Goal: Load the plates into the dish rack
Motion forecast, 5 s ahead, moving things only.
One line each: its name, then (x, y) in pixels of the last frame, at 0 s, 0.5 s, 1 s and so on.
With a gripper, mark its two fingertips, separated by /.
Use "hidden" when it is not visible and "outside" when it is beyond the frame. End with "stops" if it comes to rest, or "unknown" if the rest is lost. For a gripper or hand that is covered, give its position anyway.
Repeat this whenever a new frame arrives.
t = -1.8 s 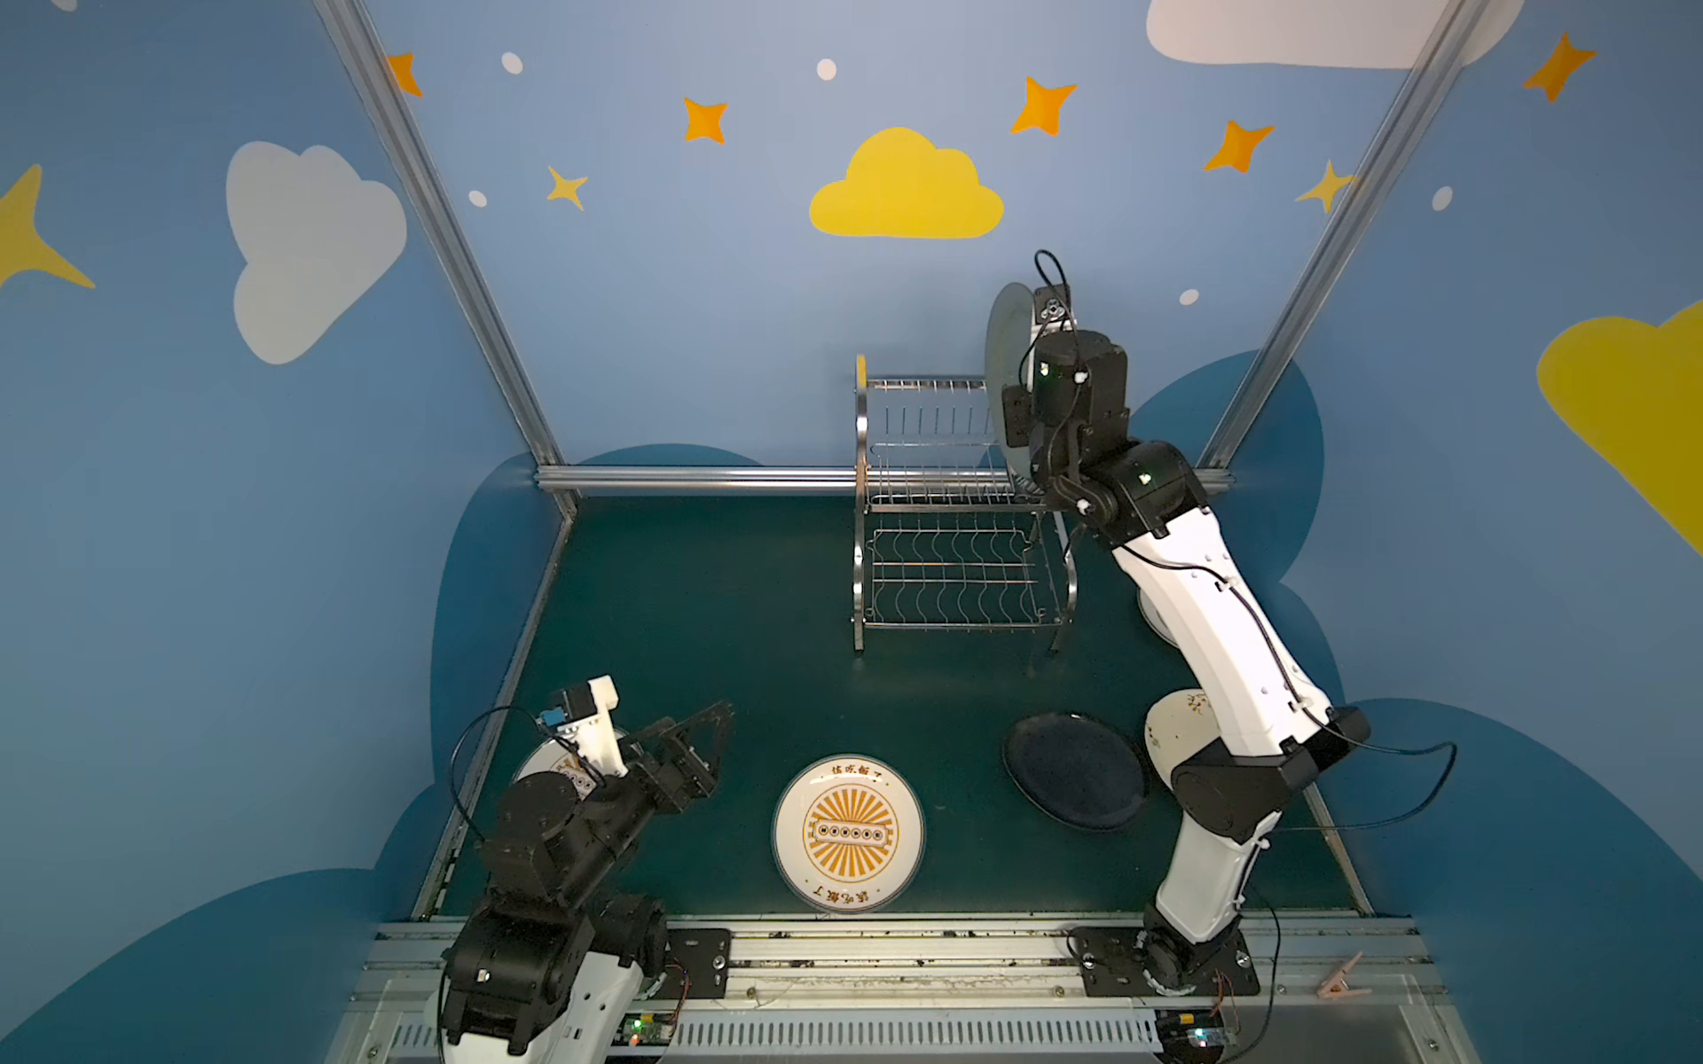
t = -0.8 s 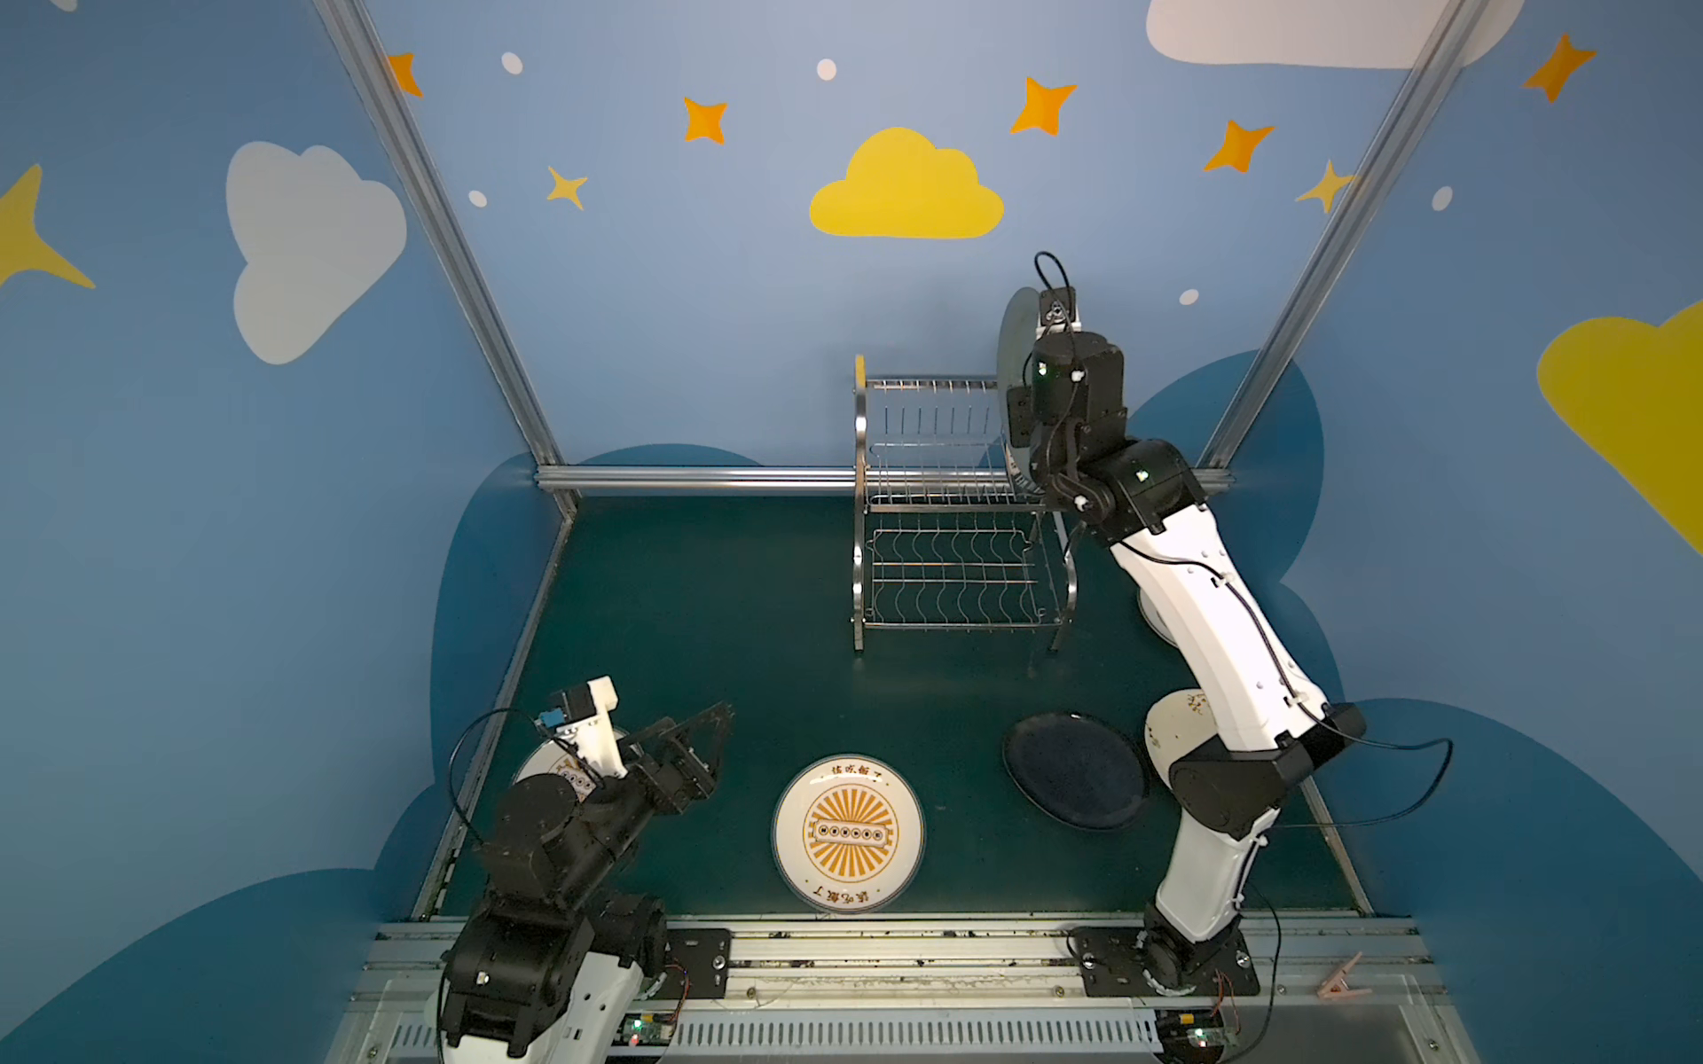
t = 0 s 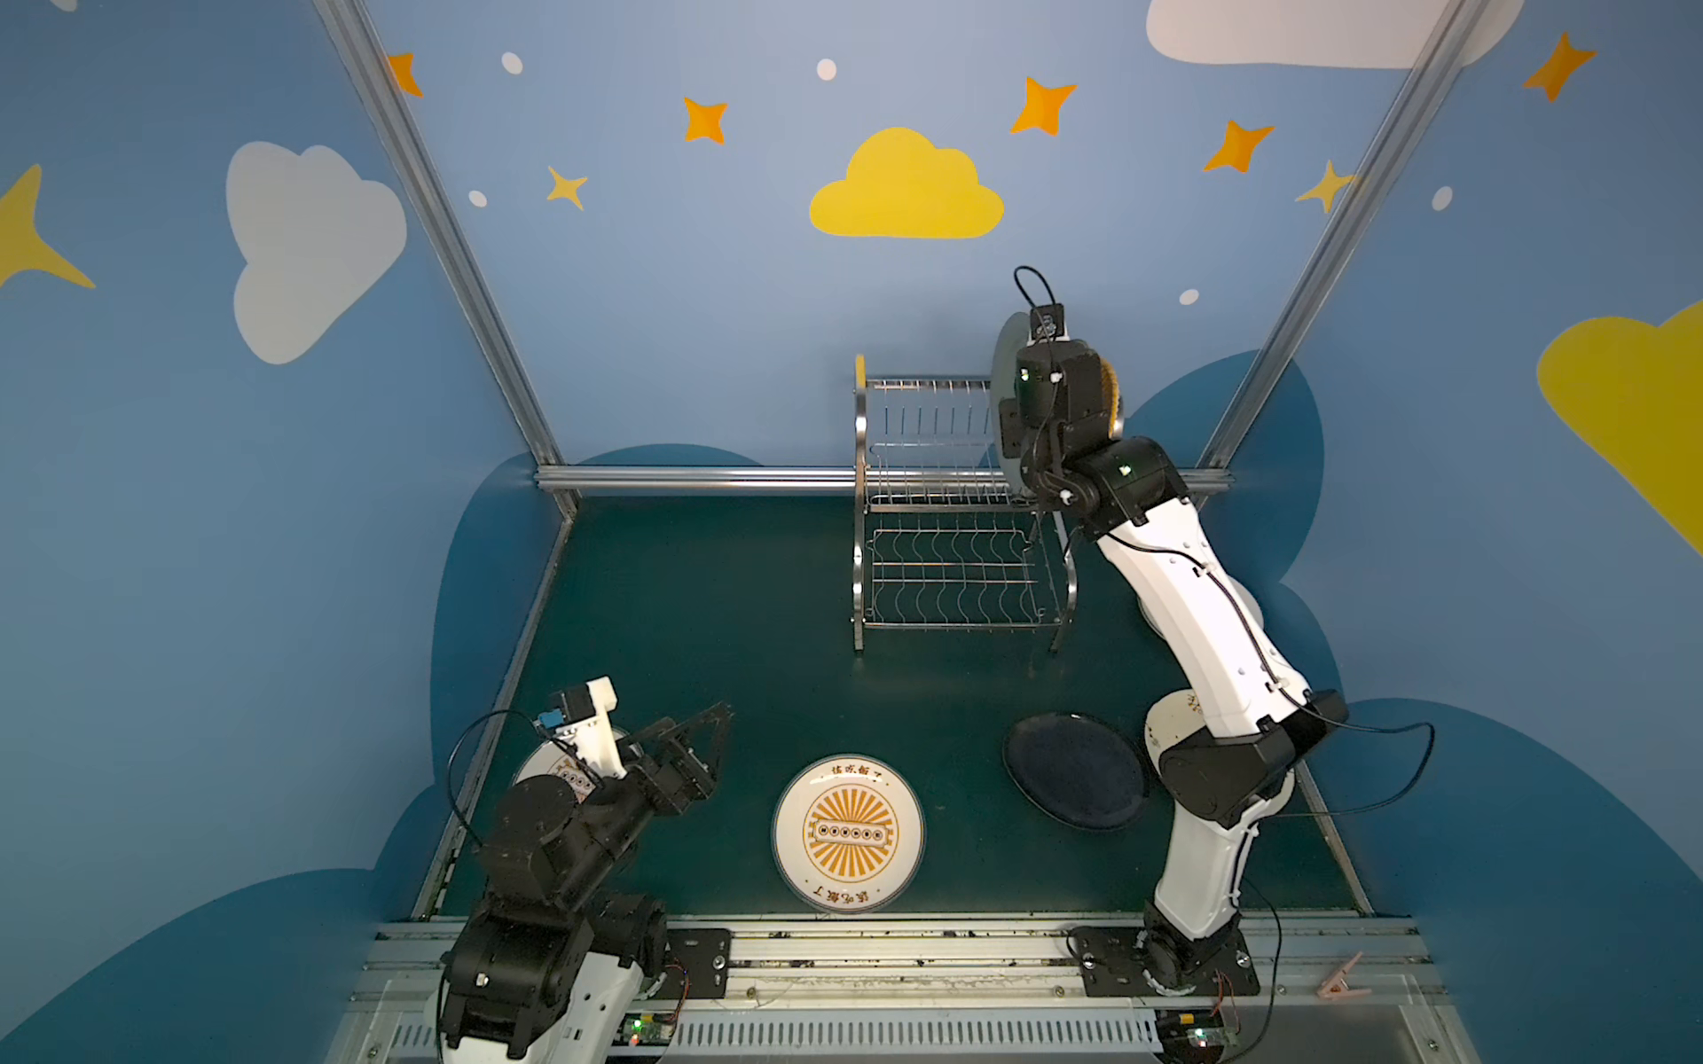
robot's right gripper: (1052, 392)/(1054, 392) (1049, 390)/(1051, 390) (1044, 388)/(1046, 388) (1042, 387)/(1044, 386) (1036, 385)/(1038, 385) (1026, 385)/(1028, 385) (1027, 392)/(1029, 392) (1035, 400)/(1037, 399) (1025, 404)/(1039, 403) stops

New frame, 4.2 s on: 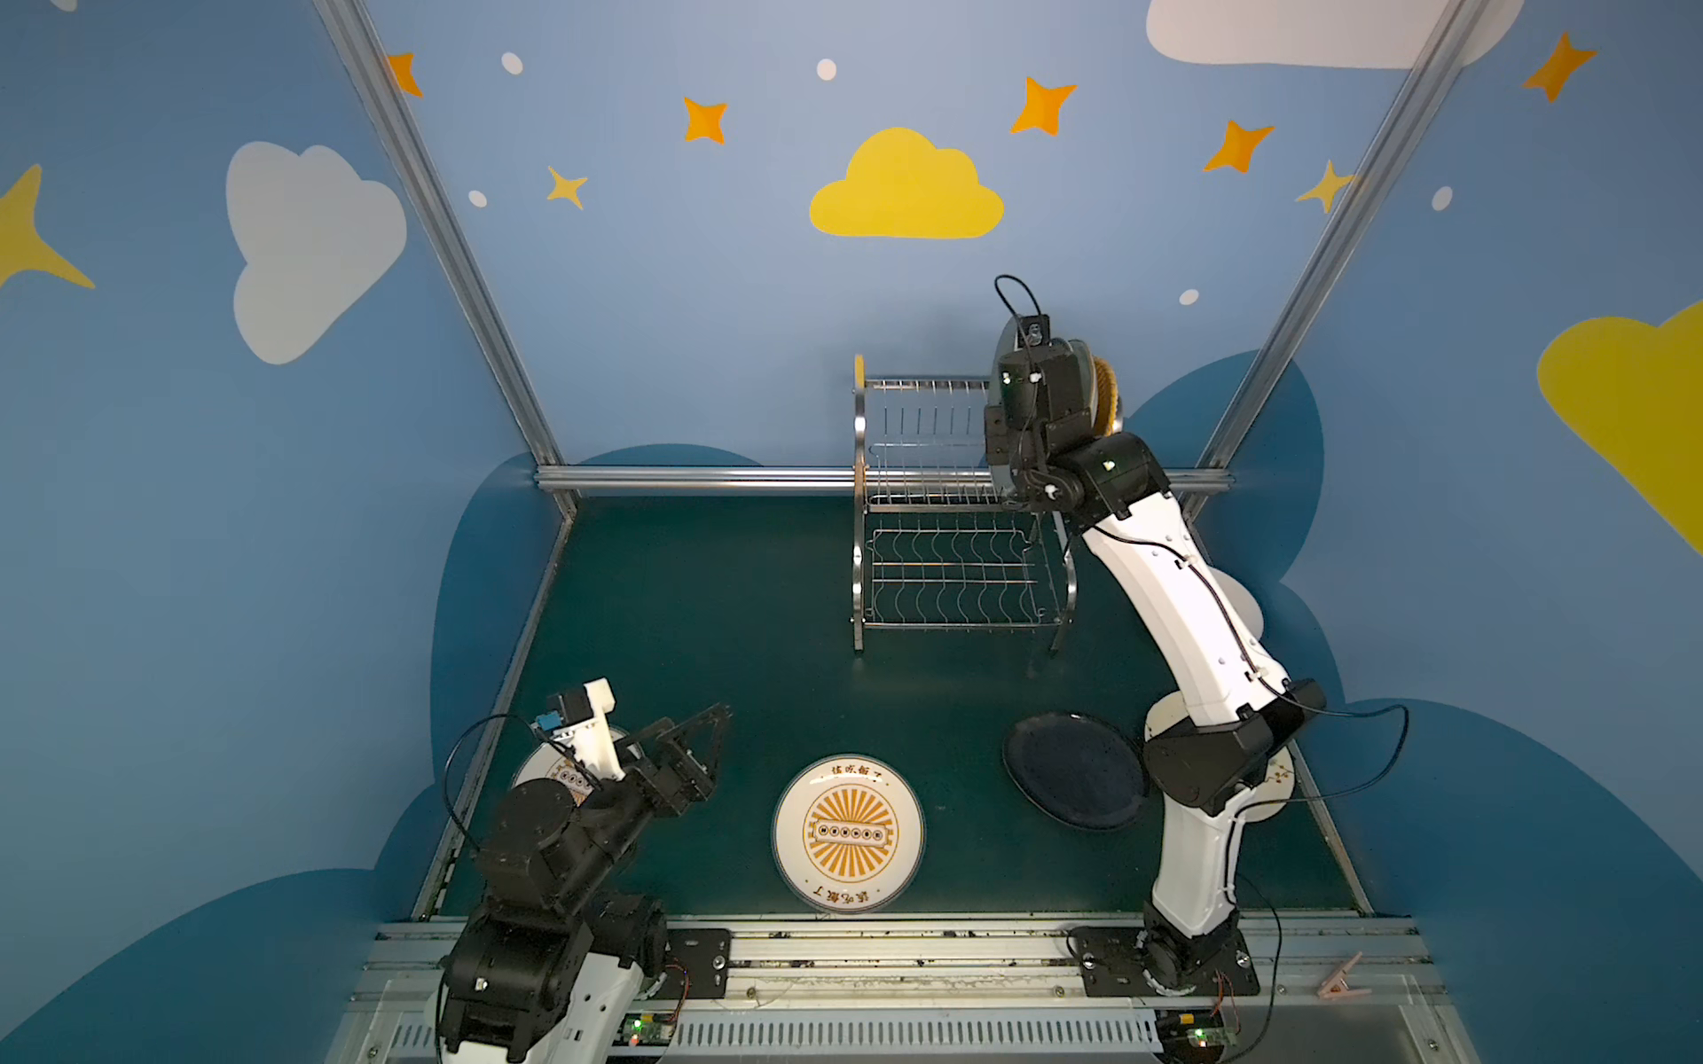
white plate with orange sunburst: (849, 833) (849, 833) (849, 833) (849, 833) (849, 833) (849, 833) (849, 833) (853, 828) (859, 808) (889, 752) (944, 675)
robot's left gripper: (675, 715)/(725, 706) (675, 715)/(725, 706) (675, 715)/(725, 706) (677, 714)/(727, 705) (720, 728)/(774, 712) (755, 810)/(794, 779) (776, 825)/(794, 805) (782, 837)/(798, 821) (795, 833)/(799, 829) (833, 751)/(834, 751) (888, 664)/(889, 664)
robot's right gripper: (1018, 408)/(1039, 406) (1015, 406)/(1055, 403) (1013, 400)/(1069, 396) (1017, 412)/(1094, 405) (1035, 564)/(1105, 559) (997, 684)/(1053, 674) (966, 697)/(1015, 685) (961, 698)/(1008, 687) (960, 699)/(1007, 689) (975, 692)/(1026, 684) (1013, 653)/(1064, 659)

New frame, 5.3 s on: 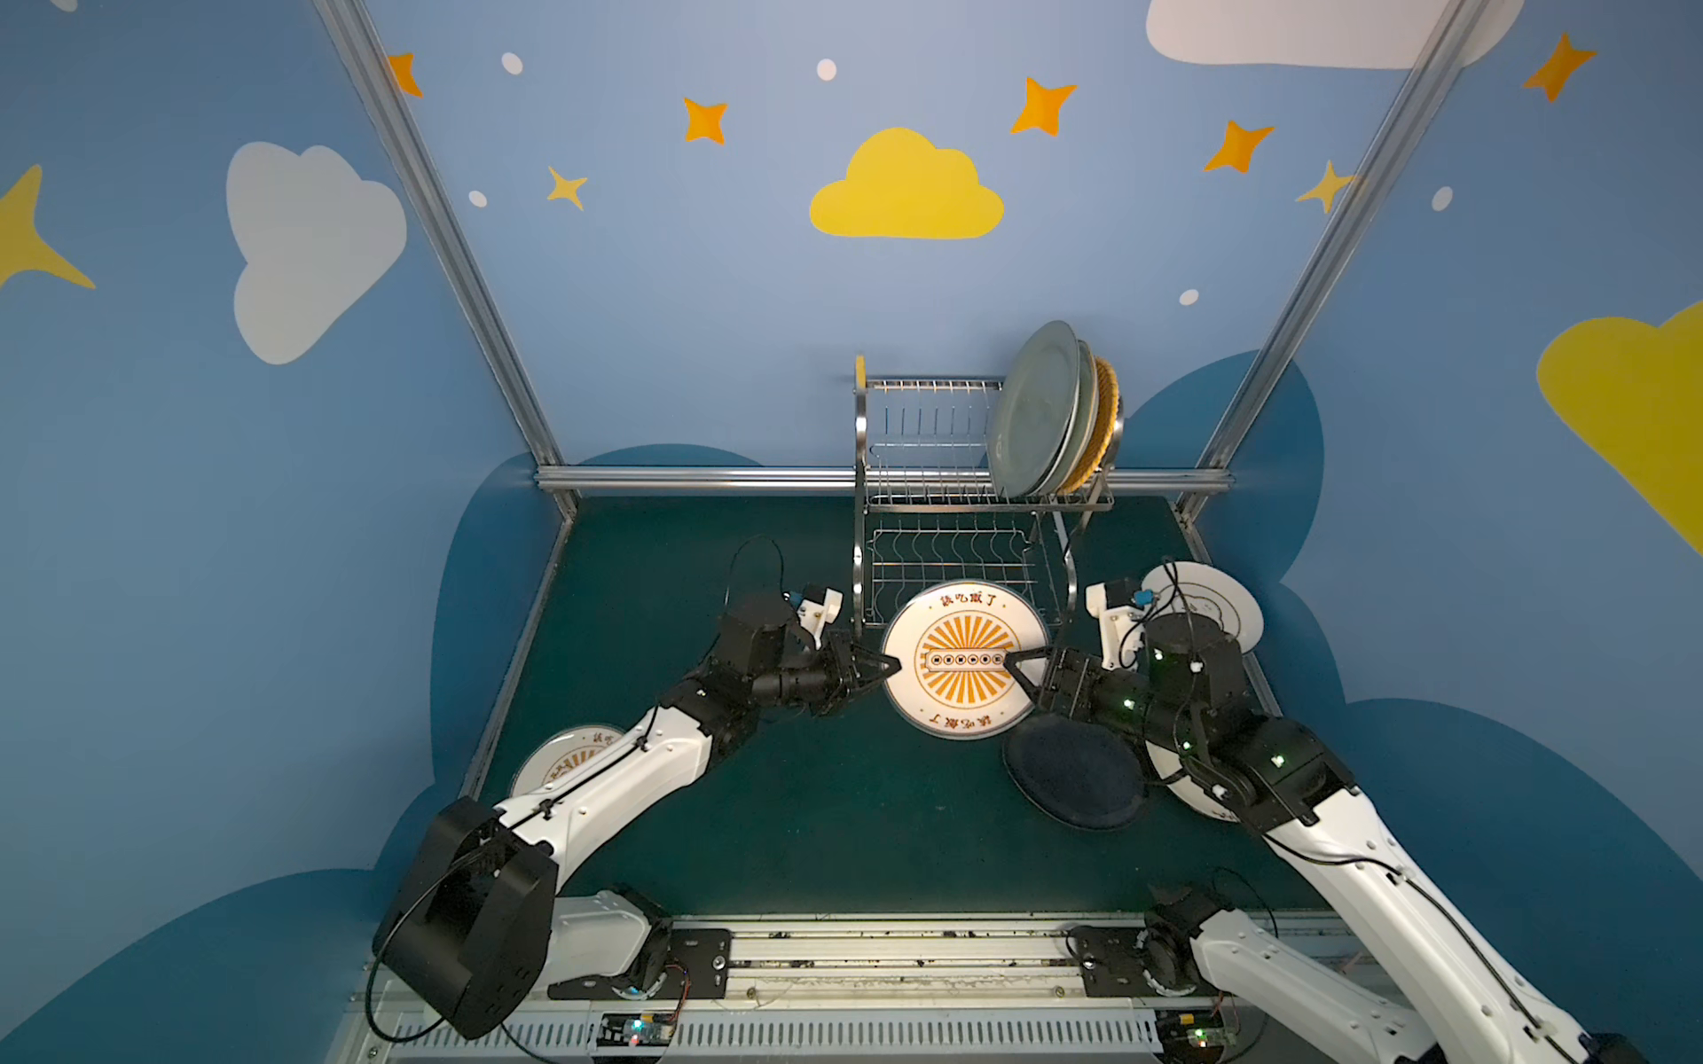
white plate with orange sunburst: (966, 657) (958, 660) (961, 648) (963, 636) (984, 528) (1005, 421) (1012, 384) (1010, 393) (1007, 403) stops
robot's left gripper: (901, 662)/(902, 661) (892, 661)/(892, 660) (891, 663)/(891, 663) (854, 653)/(883, 630) (771, 622)/(806, 632) (786, 630)/(826, 640) (800, 629)/(833, 648) stops
robot's right gripper: (1008, 659)/(1049, 668) (1013, 665)/(1021, 669) (1018, 672)/(1019, 673) (1028, 645)/(1029, 645) (1043, 500)/(1044, 500) (1071, 393)/(1072, 393) (1045, 395)/(1045, 395) (1048, 394)/(1048, 394) (1041, 400)/(1041, 400) stops

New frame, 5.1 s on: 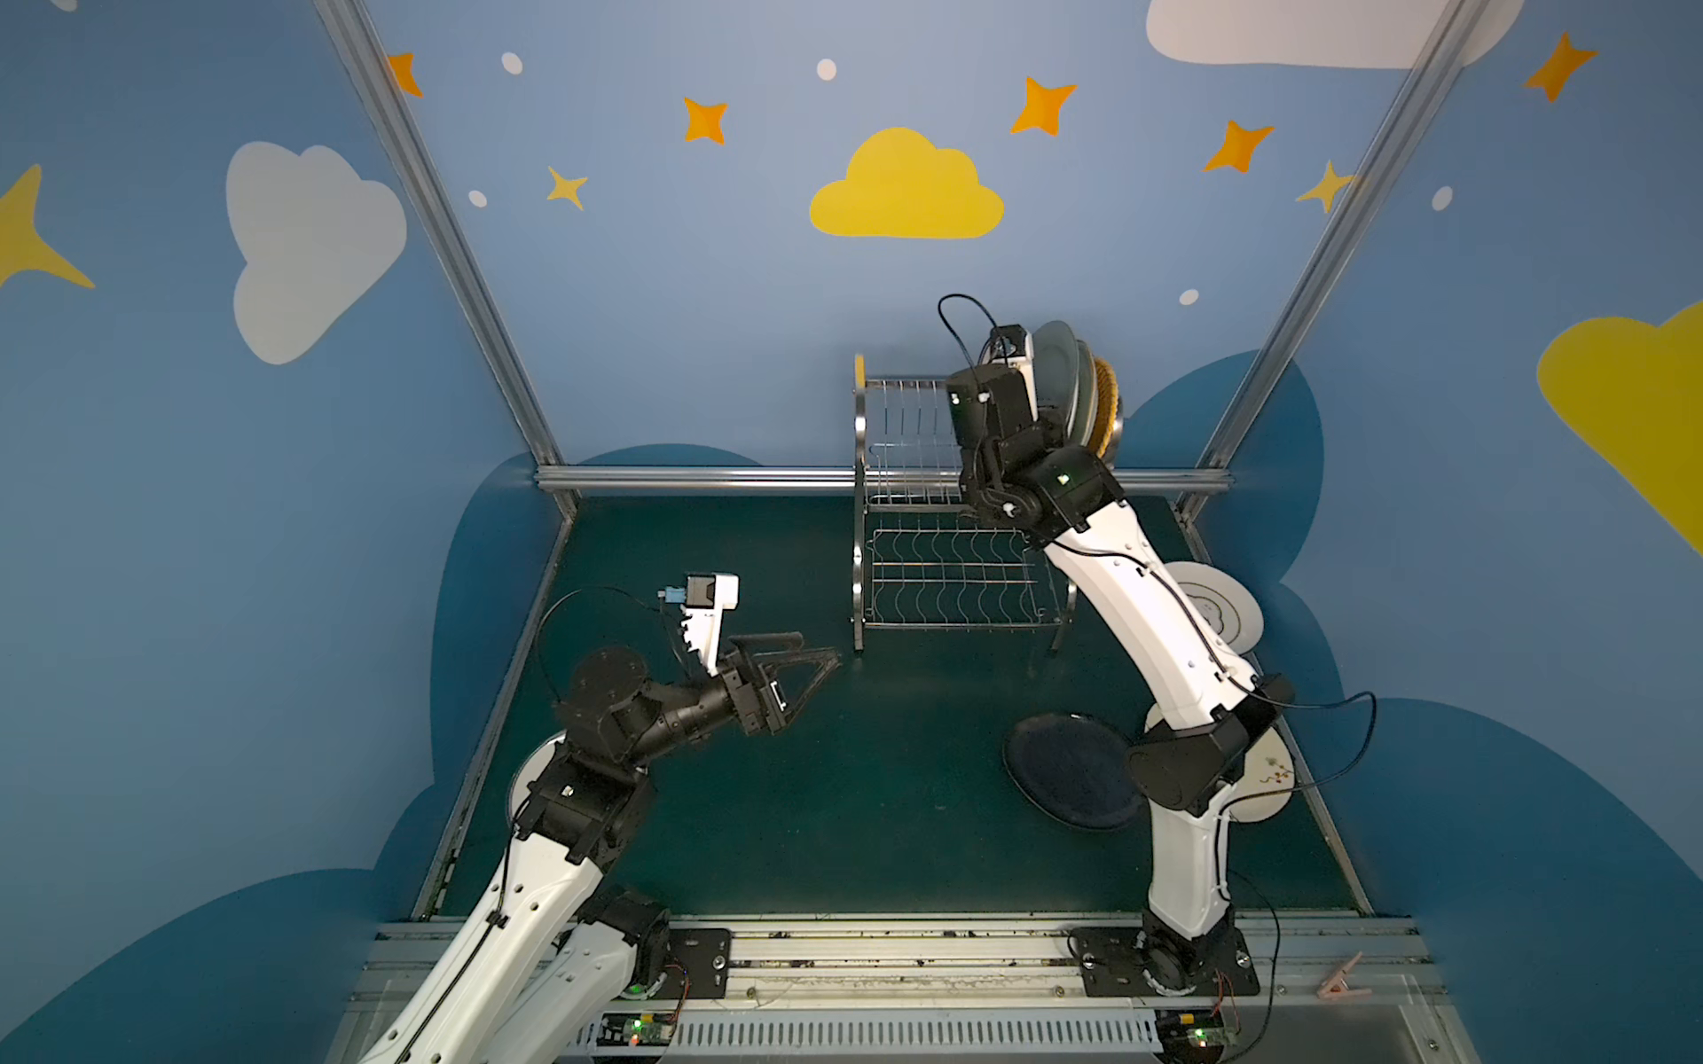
robot's right gripper: (1034, 410)/(1034, 410) (1031, 415)/(1032, 415) (1016, 407)/(1017, 407) (1008, 404)/(1008, 404) (995, 404)/(996, 404) (1000, 416)/(1000, 416) (1017, 421)/(1017, 421) (1033, 428)/(1034, 428) (1033, 426)/(1034, 426) (1012, 449)/(1034, 448) (995, 446)/(1036, 442)

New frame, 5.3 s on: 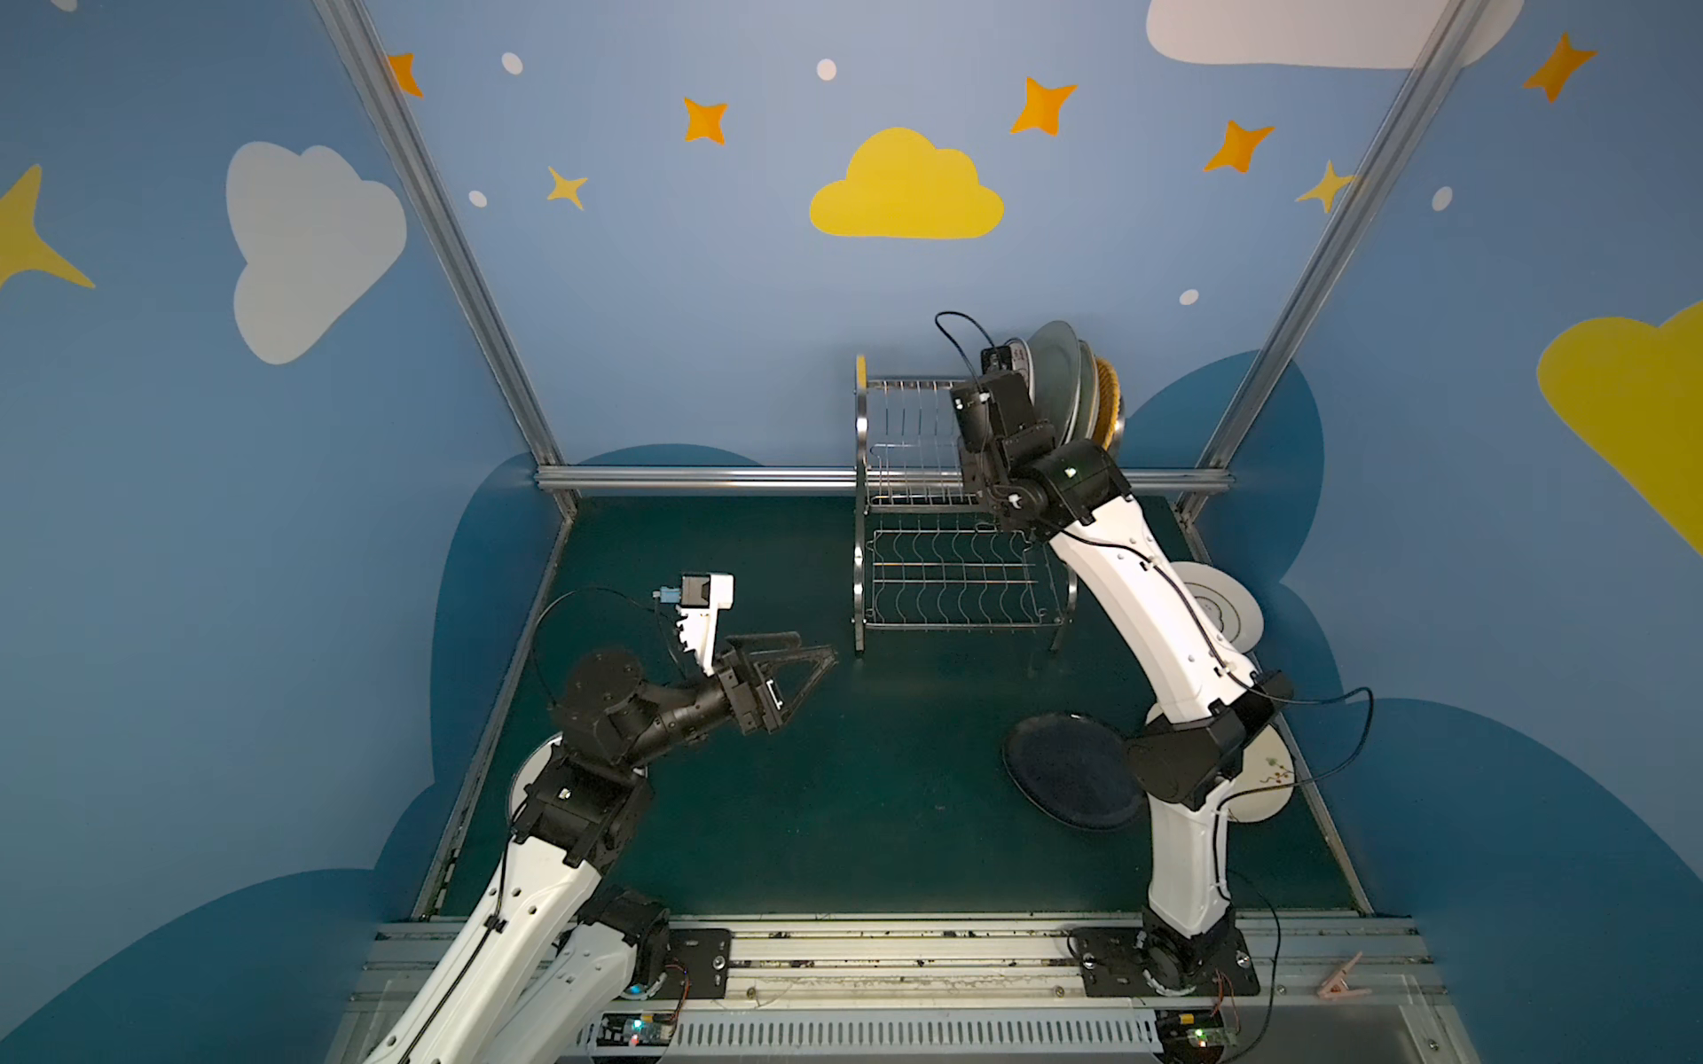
white plate with orange sunburst: (577, 787) (577, 787) (577, 787) (577, 787) (577, 787) (577, 787) (577, 779) (572, 745) (568, 716) (567, 697) (591, 696)
robot's left gripper: (803, 631)/(833, 649) (803, 631)/(833, 649) (798, 638)/(834, 649) (705, 718)/(754, 685) (621, 816)/(650, 746) (600, 851)/(608, 777) (598, 830)/(595, 762) (589, 794)/(585, 729) (578, 761)/(567, 706) (576, 738)/(568, 716) (586, 733)/(585, 733)
robot's right gripper: (993, 441)/(1030, 436) (979, 440)/(1033, 431) (984, 426)/(1057, 413) (1001, 558)/(1074, 543) (959, 674)/(1017, 650) (928, 700)/(979, 671) (925, 695)/(977, 667) (923, 696)/(976, 671) stops

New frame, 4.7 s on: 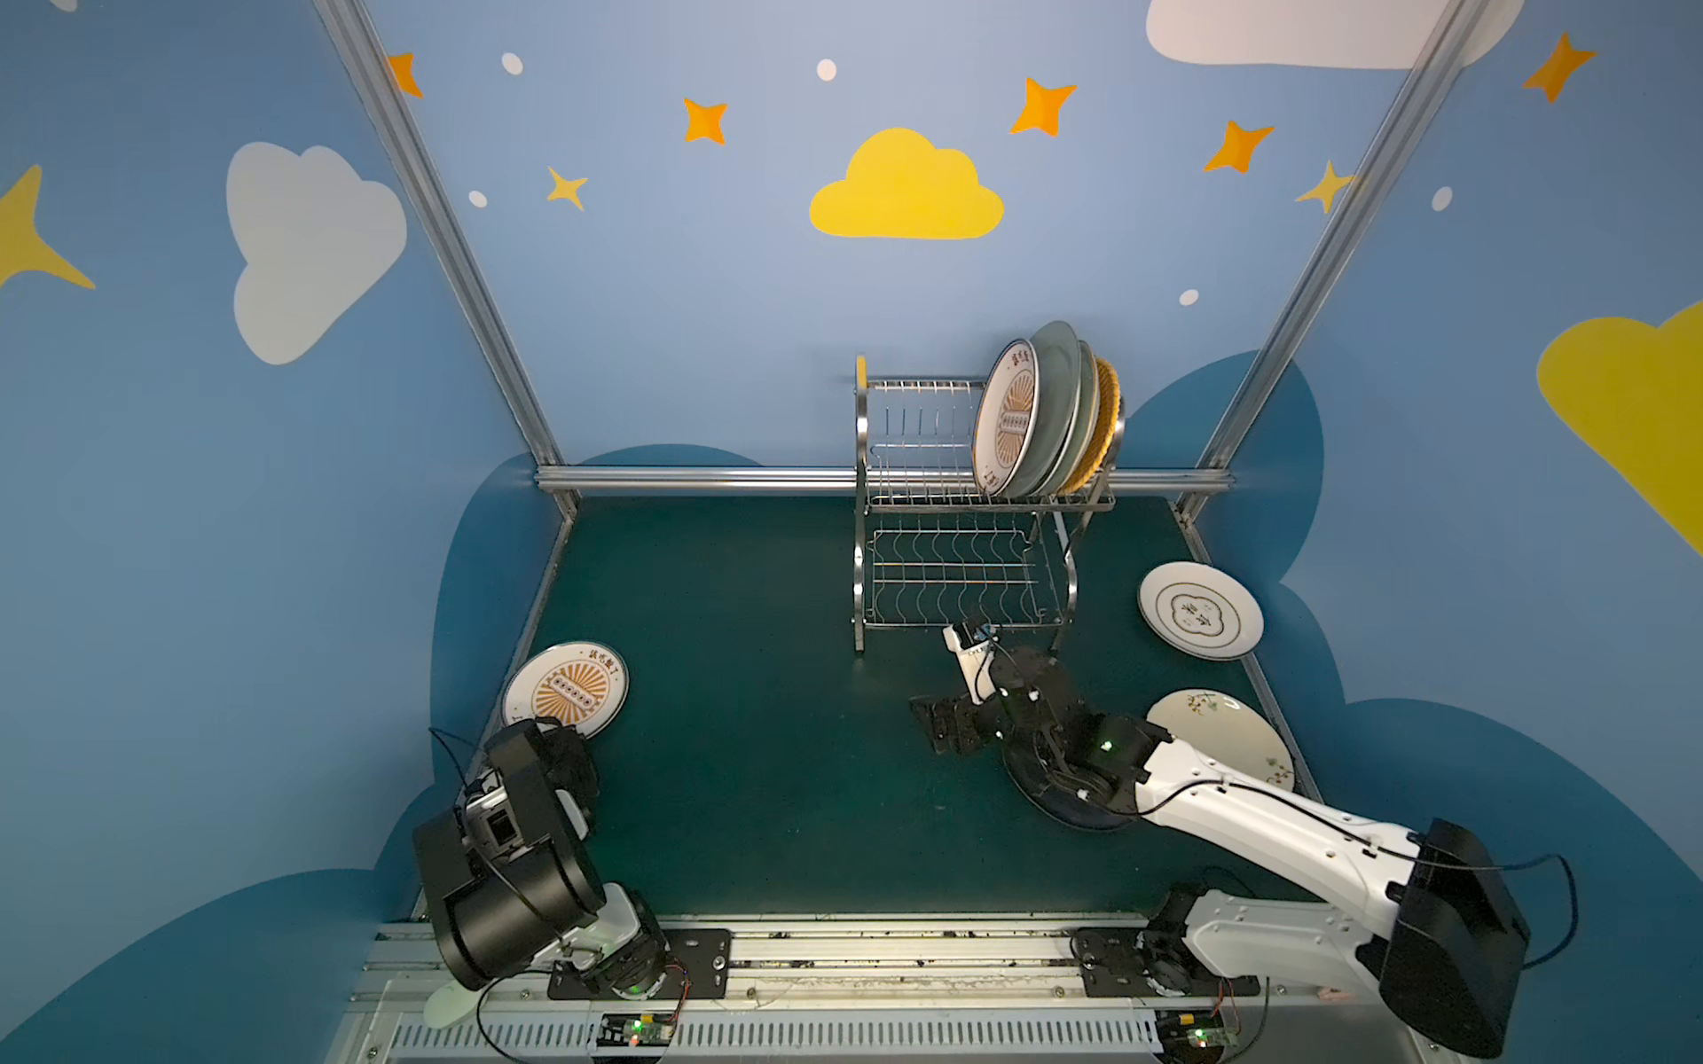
white plate with orange sunburst: (567, 692) (607, 700) (717, 674) (809, 669) (880, 679) (892, 677) (898, 669) (940, 552) (990, 407) (1000, 376) (994, 388)
robot's left gripper: (576, 735)/(575, 730) (608, 735)/(608, 734) (698, 709)/(698, 709) (796, 696)/(796, 696) (848, 707)/(848, 706) (851, 705)/(851, 704) (845, 708)/(855, 694) (755, 688)/(779, 668) (716, 719)/(764, 709) stops
robot's right gripper: (916, 702)/(966, 677) (917, 700)/(967, 676) (923, 692)/(975, 672) (951, 664)/(1001, 661) (941, 673)/(976, 675) (943, 674)/(953, 676) (952, 668)/(952, 668) (988, 614)/(988, 614) (1054, 424)/(1055, 424) (1039, 360)/(1039, 360) (1022, 379)/(1022, 379)

